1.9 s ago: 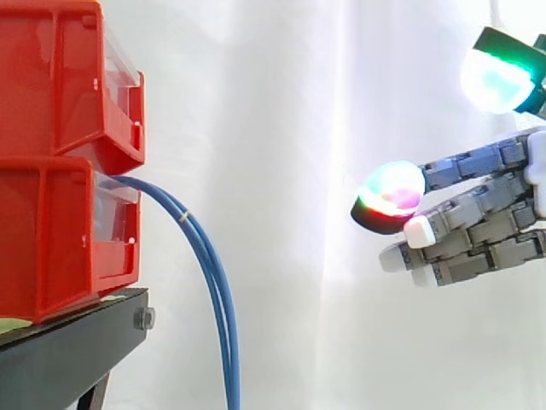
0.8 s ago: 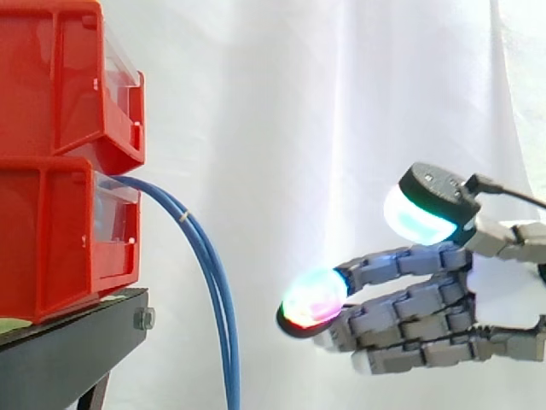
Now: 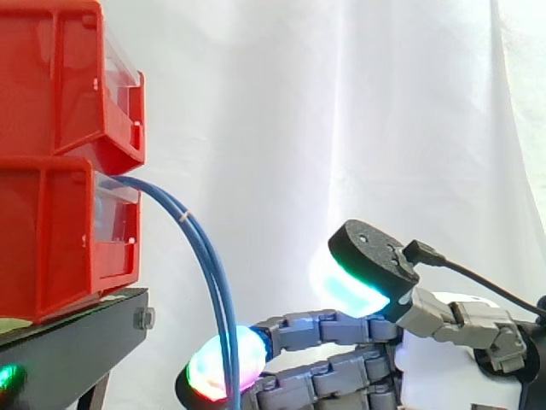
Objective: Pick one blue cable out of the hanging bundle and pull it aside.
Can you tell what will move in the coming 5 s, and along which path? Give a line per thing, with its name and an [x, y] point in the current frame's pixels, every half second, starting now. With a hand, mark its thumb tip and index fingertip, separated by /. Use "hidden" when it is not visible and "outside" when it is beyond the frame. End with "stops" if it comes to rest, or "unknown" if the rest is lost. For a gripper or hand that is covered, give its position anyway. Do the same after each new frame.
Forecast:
blue cable: [213, 263] [216, 262] [217, 261] [225, 255] [234, 249] [242, 243] [220, 264] [206, 275] [207, 273] [211, 270] [215, 268]
blue cable with tie: [216, 261] [218, 260] [219, 259] [224, 254] [228, 249] [233, 243] [213, 259] [200, 269] [203, 269] [209, 268] [214, 267]
blue cable: [206, 267] [208, 266] [211, 266] [220, 260] [229, 254] [238, 249] [215, 264] [200, 273] [201, 273] [205, 272] [208, 271]
five-fingered robot hand: [334, 287]/[217, 364] [310, 271]/[209, 337] [293, 252]/[202, 322] [290, 234]/[204, 305] [287, 217]/[207, 287] [284, 199]/[209, 270] [258, 261]/[195, 332] [237, 292]/[183, 364] [230, 279]/[181, 352] [236, 271]/[191, 343] [238, 264]/[196, 334]

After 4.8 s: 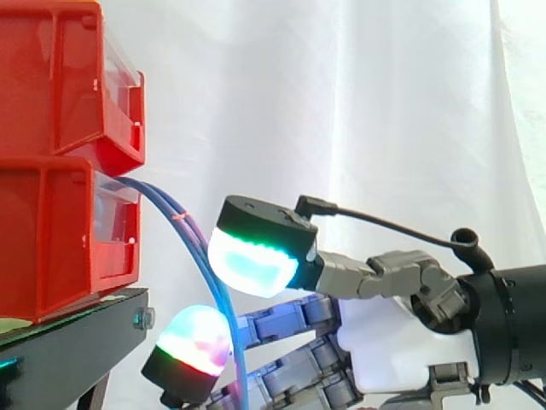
blue cable: [214, 268] [216, 267] [217, 265] [218, 265] [248, 250] [278, 236] [286, 234] [284, 236] [284, 235] [287, 232] [290, 233]
blue cable with tie: [213, 267] [214, 266] [215, 265] [217, 265] [244, 252] [271, 238] [277, 238] [274, 241] [271, 240] [271, 237] [275, 236]
blue cable: [207, 272] [209, 271] [211, 270] [214, 268] [244, 254] [274, 240] [281, 238] [280, 239] [281, 238] [283, 236] [286, 237]
five-fingered robot hand: [239, 266]/[196, 337] [236, 262]/[196, 328] [233, 257]/[196, 318] [229, 246]/[196, 302] [246, 212]/[216, 269] [263, 178]/[237, 236] [259, 176]/[241, 231] [261, 189]/[241, 234] [270, 197]/[241, 233] [283, 209]/[241, 228] [280, 209]/[243, 230]

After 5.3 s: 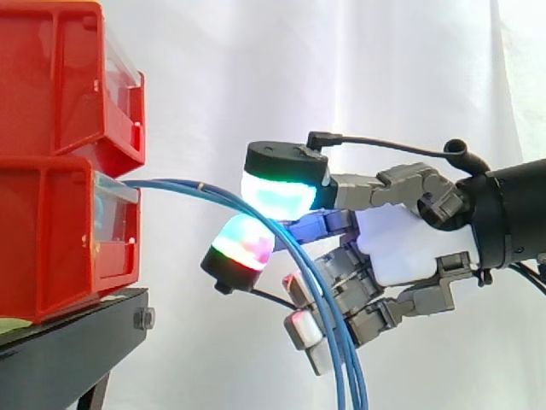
blue cable: [292, 237] [300, 234] [318, 234] [322, 229] [319, 230] [320, 232] [333, 234] [335, 224] [333, 230] [313, 271] [309, 261]
blue cable with tie: [282, 237] [293, 234] [307, 232] [287, 229] [279, 232] [277, 234] [274, 236] [276, 236] [267, 240] [232, 257] [232, 256]
blue cable: [288, 240] [296, 238] [313, 239] [313, 242] [311, 237] [315, 236] [329, 235] [334, 233] [313, 241] [222, 270] [215, 267]
five-fingered robot hand: [266, 198]/[245, 239] [285, 203]/[262, 238] [304, 210]/[279, 240] [313, 219]/[282, 238] [297, 193]/[282, 237] [299, 200]/[283, 239] [307, 209]/[290, 246] [332, 206]/[315, 242] [345, 221]/[326, 254] [352, 288]/[322, 309] [345, 277]/[312, 298]

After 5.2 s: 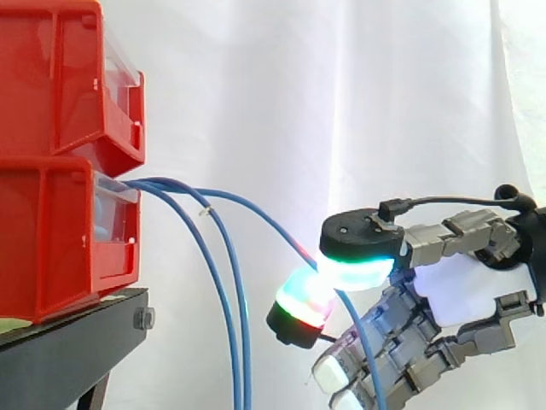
blue cable: [307, 257] [306, 250] [322, 239] [334, 228] [330, 220] stops
five-fingered robot hand: [342, 273]/[308, 293] [337, 264]/[304, 284] [351, 247]/[318, 268] [362, 232]/[328, 253] [358, 224]/[324, 247] stops

